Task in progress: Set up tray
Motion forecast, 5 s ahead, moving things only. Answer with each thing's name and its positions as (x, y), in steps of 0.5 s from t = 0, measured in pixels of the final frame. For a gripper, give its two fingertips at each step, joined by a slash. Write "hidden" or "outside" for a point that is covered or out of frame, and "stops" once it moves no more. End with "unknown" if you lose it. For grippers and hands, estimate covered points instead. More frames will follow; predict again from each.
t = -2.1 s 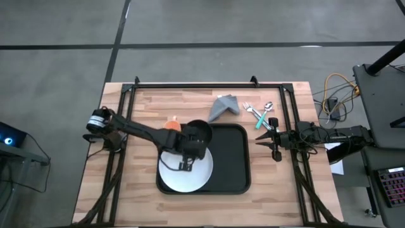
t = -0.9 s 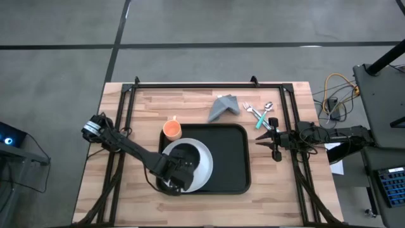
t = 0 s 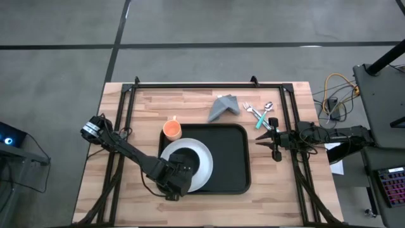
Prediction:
robot's left gripper: (184, 179)/(184, 179) (183, 179)/(183, 181) (185, 178)/(185, 182) (189, 176)/(188, 179) (205, 162)/(203, 165) (211, 146)/(210, 150) (203, 133)/(202, 137) (178, 129)/(178, 133) (166, 127)/(167, 131) (160, 125)/(161, 129) (153, 120)/(154, 124)

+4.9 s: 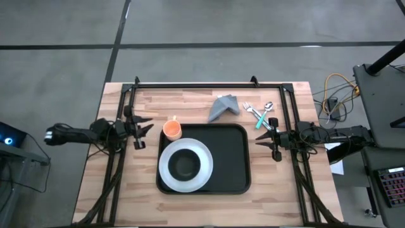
robot's left gripper: (154, 119)/(155, 123) (156, 124)/(157, 127) (160, 132)/(160, 136) stops
robot's right gripper: (255, 143)/(255, 140) (255, 143)/(255, 140) (255, 143)/(255, 140) (255, 143)/(255, 140) (255, 143)/(255, 140) (255, 143)/(255, 140) (255, 143)/(255, 140) (255, 143)/(255, 140) (255, 143)/(255, 140) (259, 127)/(260, 124) (254, 116)/(256, 114)

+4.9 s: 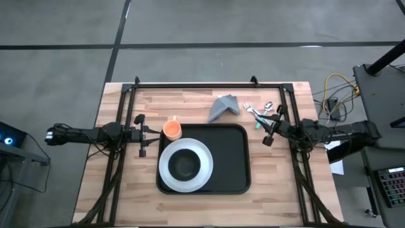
robot's right gripper: (255, 118)/(256, 116) (248, 113)/(250, 109) (238, 109)/(242, 100) (228, 114)/(229, 104) (221, 119)/(220, 111) (213, 122)/(211, 114) (212, 122)/(210, 114) (214, 121)/(212, 114) (215, 117)/(214, 113) (213, 113)/(213, 113) (210, 113)/(210, 113)

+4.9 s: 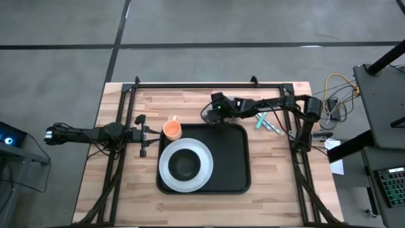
gray cloth napkin: (221, 109) (220, 115) (223, 127) (221, 144) (217, 160) (215, 166) (217, 167) (222, 167) (226, 161) (229, 153) (238, 145)
robot's right gripper: (211, 113)/(211, 113) (211, 112)/(211, 112) (216, 119)/(216, 119) (218, 137)/(218, 137) (214, 156)/(214, 156) (213, 165)/(213, 165) (217, 169)/(217, 169) (221, 161)/(221, 161) (226, 148)/(226, 148) (232, 139)/(232, 139) (240, 131)/(240, 131)

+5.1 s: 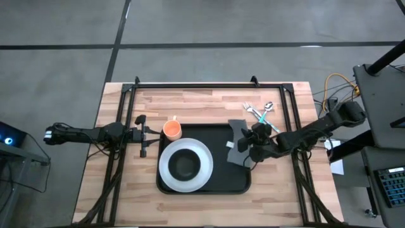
gray cloth napkin: (240, 143) (229, 157) (218, 171) (217, 168) (215, 167) (216, 168) (218, 174) (226, 166) (227, 161) stops
robot's right gripper: (242, 129)/(242, 129) (232, 138)/(232, 138) (216, 165)/(216, 165) (223, 152)/(223, 152) (215, 161)/(215, 161) (214, 167)/(214, 167) (221, 161)/(221, 161) (227, 150)/(227, 150) (231, 147)/(231, 147) stops

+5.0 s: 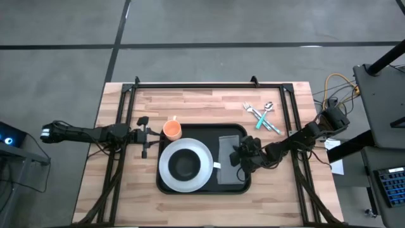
robot's right gripper: (234, 146)/(234, 146) (234, 147)/(234, 147) (234, 148)/(236, 146) (235, 148)/(240, 145) (240, 145)/(245, 142) (247, 144)/(253, 141) (251, 135)/(257, 132) (258, 125)/(264, 122) (262, 124)/(267, 121) (263, 127)/(268, 124) (262, 127)/(267, 124)

